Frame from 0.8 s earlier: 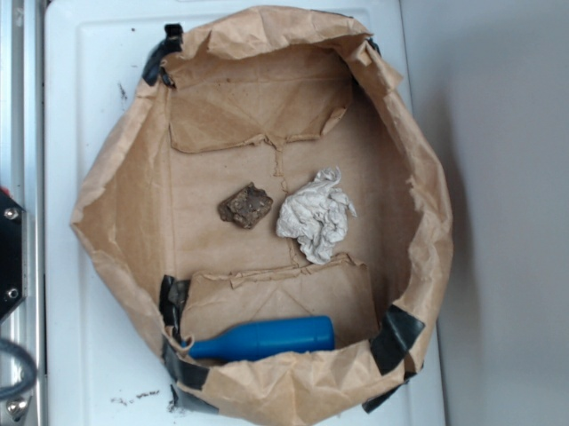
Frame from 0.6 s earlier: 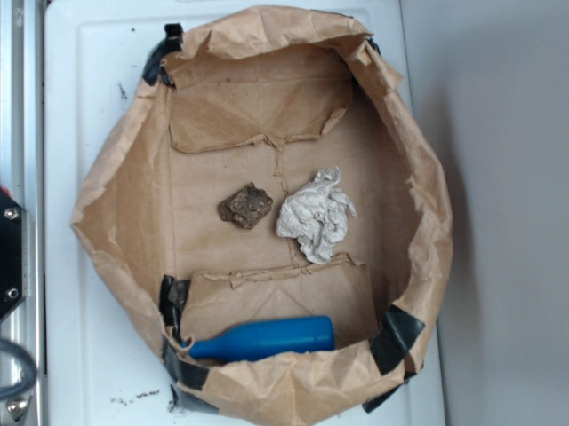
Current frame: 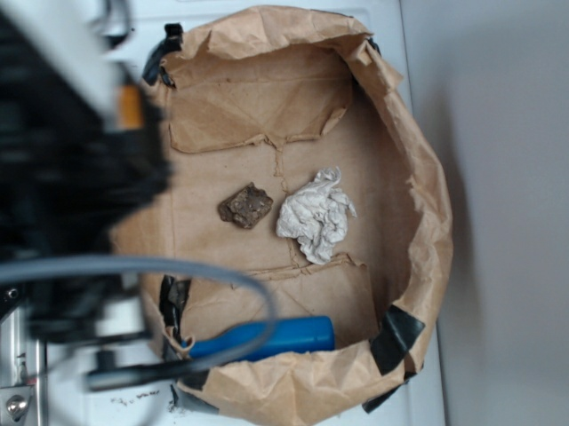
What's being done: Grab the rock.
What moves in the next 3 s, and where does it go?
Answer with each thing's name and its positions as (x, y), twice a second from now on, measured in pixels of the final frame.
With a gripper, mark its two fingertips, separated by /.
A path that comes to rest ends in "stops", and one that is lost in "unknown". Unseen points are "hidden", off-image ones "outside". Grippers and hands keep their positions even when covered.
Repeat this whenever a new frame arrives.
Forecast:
robot's right gripper: (107, 187)/(101, 322) (265, 170)/(264, 300) (287, 167)/(286, 269) (259, 180)/(254, 262) (254, 212)/(247, 285) (259, 229)/(254, 283) (236, 226)/(228, 289)

